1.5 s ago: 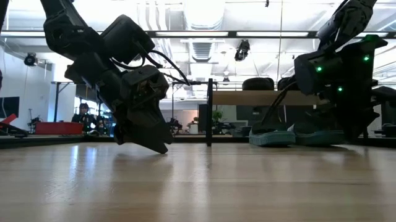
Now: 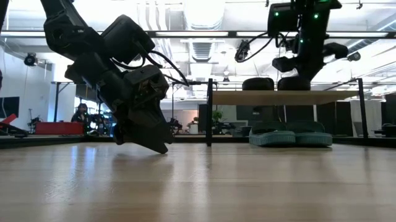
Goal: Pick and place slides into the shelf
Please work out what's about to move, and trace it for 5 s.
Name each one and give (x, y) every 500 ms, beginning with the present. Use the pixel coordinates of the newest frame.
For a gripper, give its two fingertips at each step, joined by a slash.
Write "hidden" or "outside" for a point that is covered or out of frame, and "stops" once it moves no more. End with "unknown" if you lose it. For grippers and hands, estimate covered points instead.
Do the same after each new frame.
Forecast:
robot's left gripper: (167, 152)/(174, 142) (167, 152)/(173, 142) (167, 152)/(174, 142) (167, 152)/(174, 142) (167, 152)/(174, 142) (167, 152)/(174, 142) (167, 152)/(174, 143) (164, 165)/(171, 158) (172, 147)/(179, 137) (173, 140)/(179, 129) (149, 85)/(152, 75)
robot's right gripper: (304, 85)/(304, 85) (293, 85)/(293, 85) (298, 87)/(298, 87) (304, 85)/(304, 85) (276, 68)/(276, 68) (256, 81)/(256, 81) (269, 84)/(269, 84) (268, 83)/(268, 83) (263, 83)/(263, 83) (262, 82)/(262, 82) (262, 78)/(262, 78)

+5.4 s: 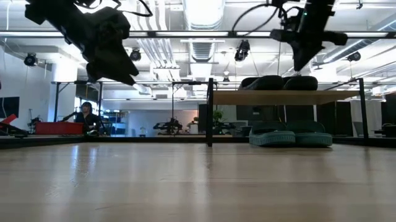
robot's left gripper: (136, 80)/(139, 71) (135, 84)/(138, 76) (135, 87)/(139, 79) (136, 87)/(139, 78) (137, 87)/(141, 79) (144, 63)/(147, 48) (149, 7)/outside (122, 13)/outside outside (95, 24)/(78, 2) (99, 54)/(89, 38)
robot's right gripper: (294, 70)/(294, 70) (299, 76)/(299, 76) (306, 83)/(306, 83) (306, 80)/(306, 80) (306, 72)/(306, 72) (295, 37)/(295, 37) (289, 16)/(289, 16) (297, 24)/(297, 24) outside (312, 2)/(312, 2) (321, 15)/(321, 15)

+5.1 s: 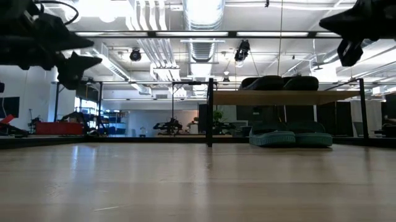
robot's left gripper: (100, 59)/(91, 44) (101, 67)/(96, 54) (101, 67)/(96, 53) (102, 62)/(96, 51) (97, 63)/(86, 51) (95, 64)/(81, 53) (95, 67)/(82, 57) (94, 65)/(81, 54) stops
robot's right gripper: (320, 23)/(320, 23) (312, 45)/(312, 45) (312, 46)/(312, 46) (313, 44)/(313, 44) (313, 57)/(312, 57) stops

